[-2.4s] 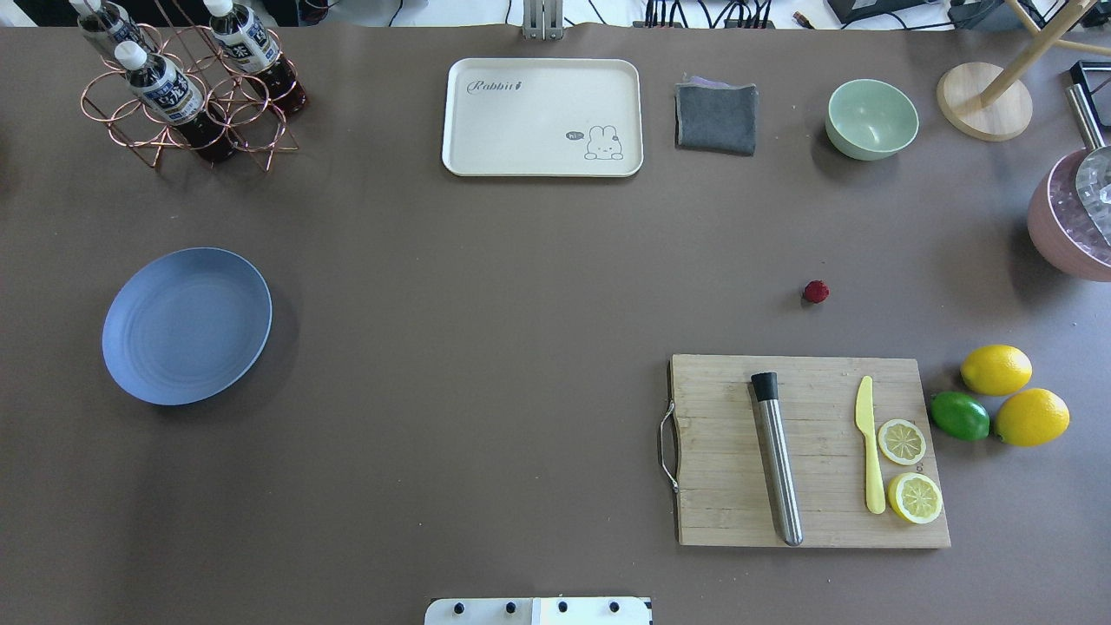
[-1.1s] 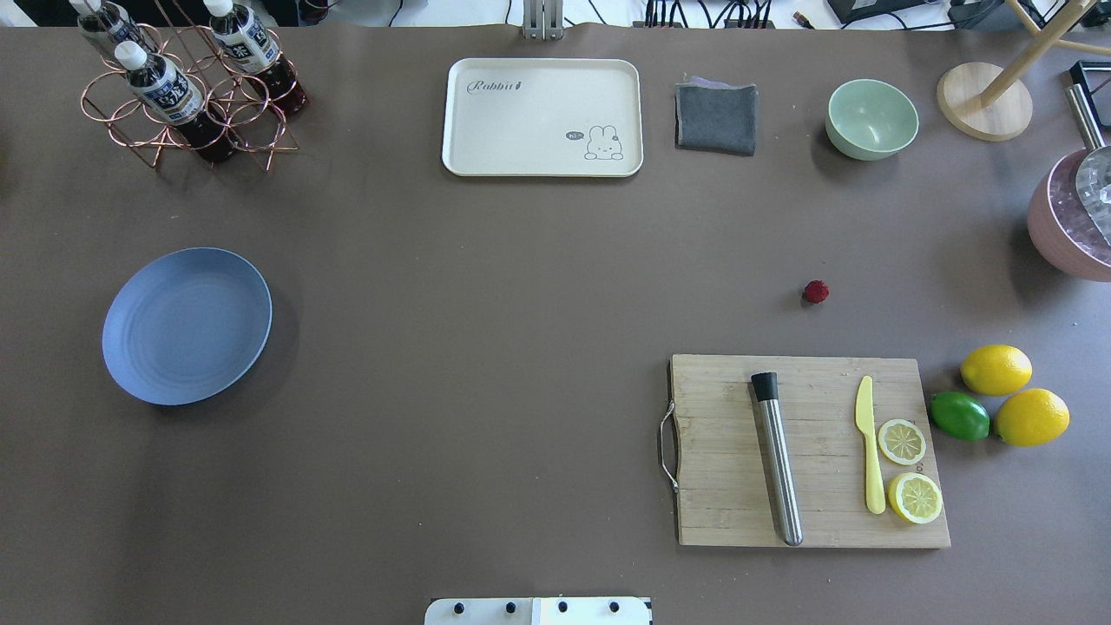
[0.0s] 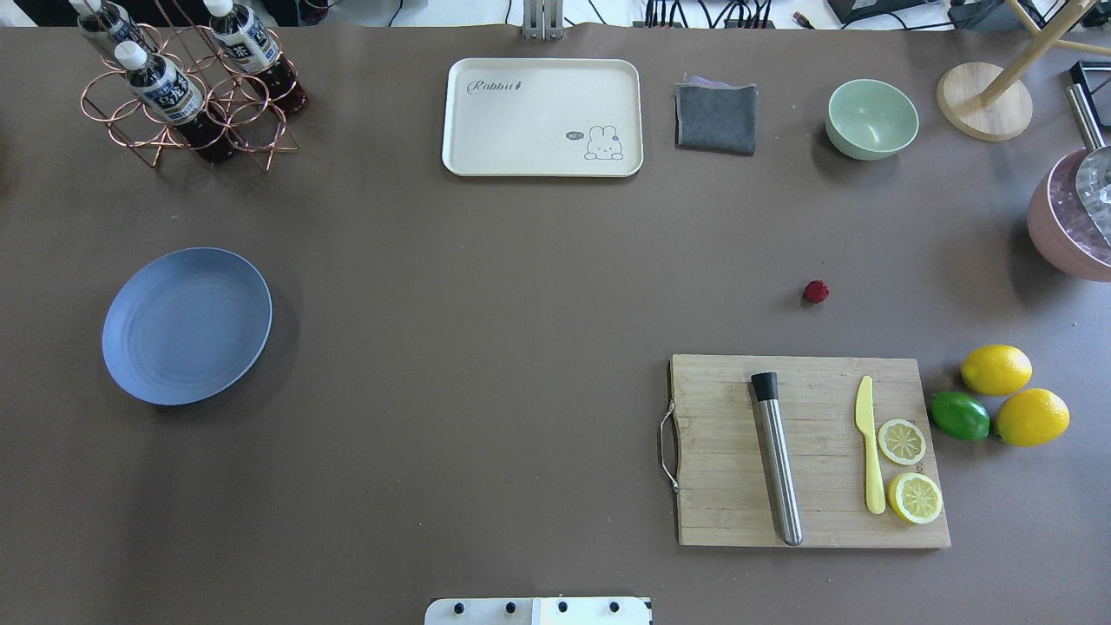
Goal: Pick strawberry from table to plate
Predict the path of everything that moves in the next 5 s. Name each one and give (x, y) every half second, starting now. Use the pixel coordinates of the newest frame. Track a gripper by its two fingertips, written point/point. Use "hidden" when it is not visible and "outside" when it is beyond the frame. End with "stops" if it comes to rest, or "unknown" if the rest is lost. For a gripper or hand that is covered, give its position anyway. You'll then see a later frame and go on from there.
blue plate: (188, 326) (188, 326) (188, 326) (188, 326) (188, 326) (188, 326) (188, 326) (188, 326) (202, 320) (217, 314) (285, 297)
robot's left gripper: outside outside outside outside outside outside/(11, 290) (56, 304)/(114, 299) (82, 310)/(133, 306) (92, 314)/(139, 311) (122, 314)/(125, 314) (192, 298)/(195, 297)
robot's right gripper: outside outside outside outside outside outside (1107, 273)/outside (1102, 275)/outside (1102, 274)/outside (1101, 271)/outside (1097, 265)/outside

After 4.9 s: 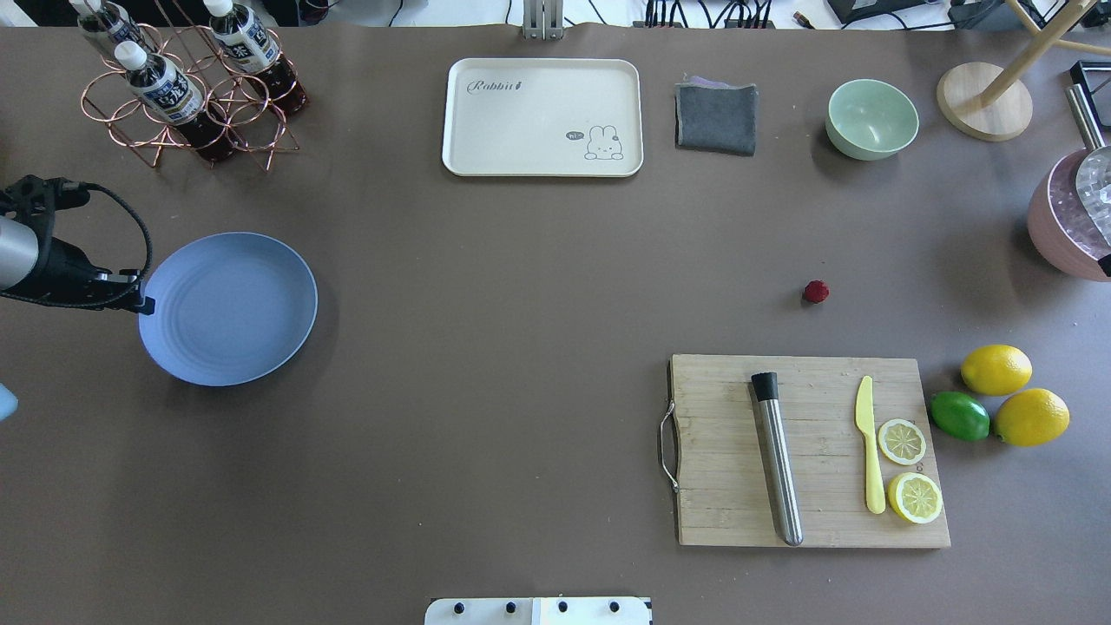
blue plate: (229, 309) (411, 297) (527, 345) (556, 358) stops
red strawberry: (816, 292) (816, 292) (816, 292) (816, 292) (816, 292) (816, 292) (816, 292) (816, 292) (805, 286) (725, 289) (630, 321)
robot's left gripper: (168, 299)/(171, 298) (328, 311)/(330, 310) (459, 365)/(461, 364) (474, 374)/(478, 373) (453, 375)/(493, 359) (432, 371)/(486, 352) (425, 368)/(482, 348) (425, 368)/(481, 347) (423, 363)/(479, 342) (367, 328)/(429, 307) (262, 277)/(327, 265)
robot's right gripper: (1098, 267)/outside (1077, 255)/outside (1038, 239)/(1093, 230) (984, 228)/(1039, 218) (881, 231)/(940, 223) (805, 261)/(860, 253) (792, 281)/(843, 272) (798, 286)/(830, 280) (790, 281)/(810, 278) (695, 273)/(716, 273) (577, 322)/(599, 325)

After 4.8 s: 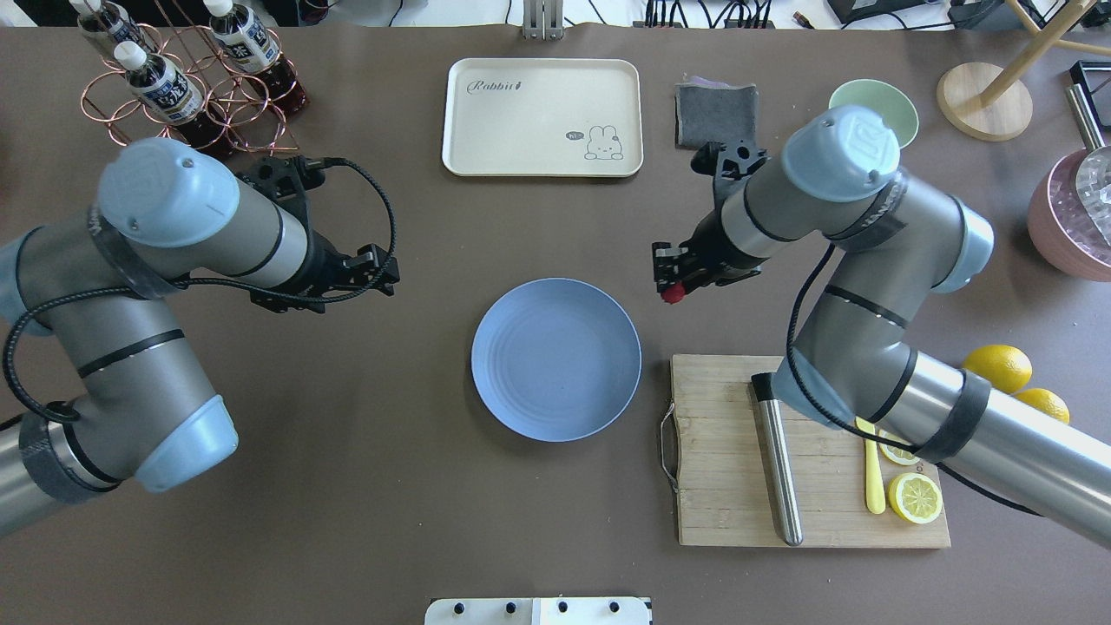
red strawberry: (673, 292) (576, 358) (561, 373) stops
robot's left gripper: (306, 295)/(370, 280) (236, 268)/(301, 257) (230, 268)/(296, 256) (231, 267)/(297, 255) (219, 255)/(287, 242) (94, 203)/(171, 198) outside outside outside outside outside
robot's right gripper: (622, 297)/(643, 299) (551, 350)/(574, 353) (544, 369)/(566, 371) (539, 363)/(568, 365) (568, 281)/(634, 293) (798, 193)/(866, 196) (1108, 212)/outside outside outside outside outside

